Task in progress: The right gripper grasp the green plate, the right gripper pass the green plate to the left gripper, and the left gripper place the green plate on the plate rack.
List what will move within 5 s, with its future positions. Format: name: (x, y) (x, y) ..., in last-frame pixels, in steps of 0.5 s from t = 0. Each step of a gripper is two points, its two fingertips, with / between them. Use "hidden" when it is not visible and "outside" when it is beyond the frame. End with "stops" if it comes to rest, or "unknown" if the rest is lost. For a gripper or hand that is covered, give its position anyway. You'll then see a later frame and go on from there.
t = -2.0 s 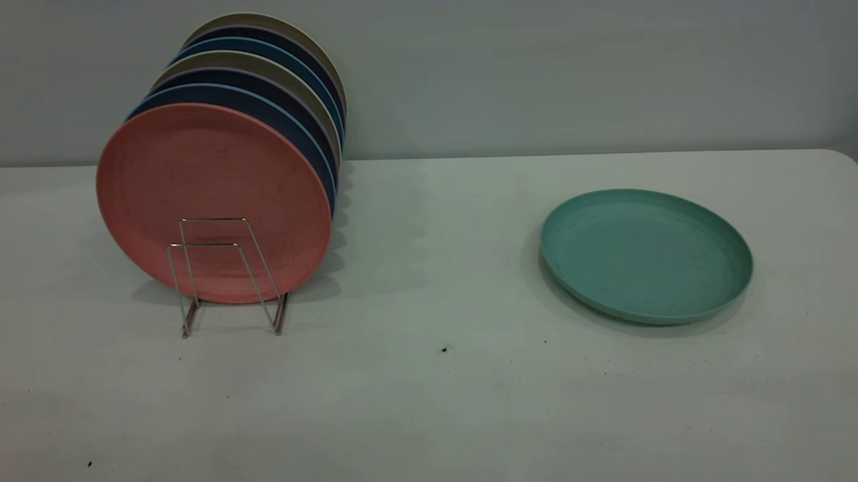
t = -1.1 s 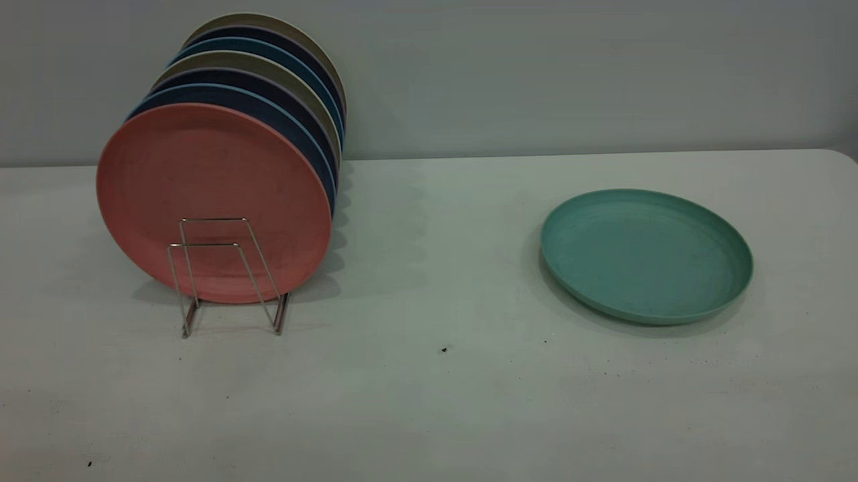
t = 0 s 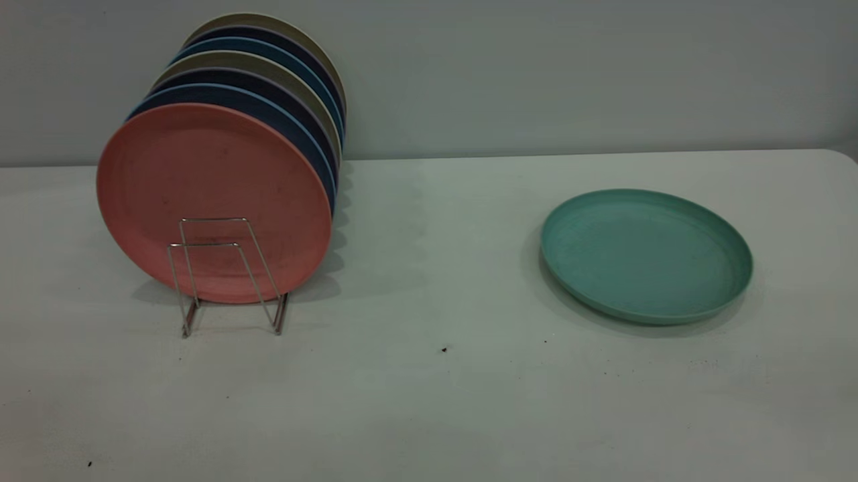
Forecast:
green plate: (646, 256) (646, 256) (646, 256) (646, 256) (639, 256) (609, 256) (560, 256) (487, 233) (483, 228) (474, 198) (352, 169)
robot's left gripper: outside outside outside/(35, 60) (226, 154)/(278, 150) (317, 182)/(370, 179) (318, 183)/(371, 181) (335, 195)/(389, 183) (369, 232)/(421, 216) (395, 217)/(402, 215) (385, 174)/(391, 173) (188, 20)/(192, 24)
robot's right gripper: outside outside (728, 216)/(783, 230) (724, 226)/(768, 250) (720, 263)/(756, 288) (695, 277)/(711, 291) (644, 271)/(645, 271) (577, 238)/(578, 238) (570, 233)/(573, 236) (614, 2)/(632, 37) outside

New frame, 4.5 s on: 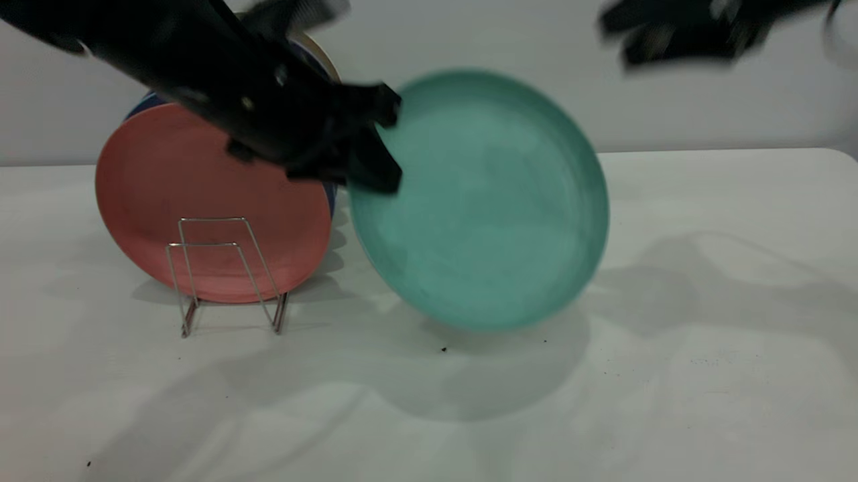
green plate: (479, 199) (357, 170) (234, 140) (136, 122) (151, 156) (165, 187) (187, 225) (190, 232) stops
robot's left gripper: (387, 180)/(393, 179) (199, 26)/(203, 29) outside (94, 34)/(94, 42) (114, 78)/(114, 85) (127, 107)/(127, 117) (124, 92)/(127, 128) outside outside outside outside
robot's right gripper: (609, 16)/(627, 49) outside outside outside outside outside outside outside outside outside outside

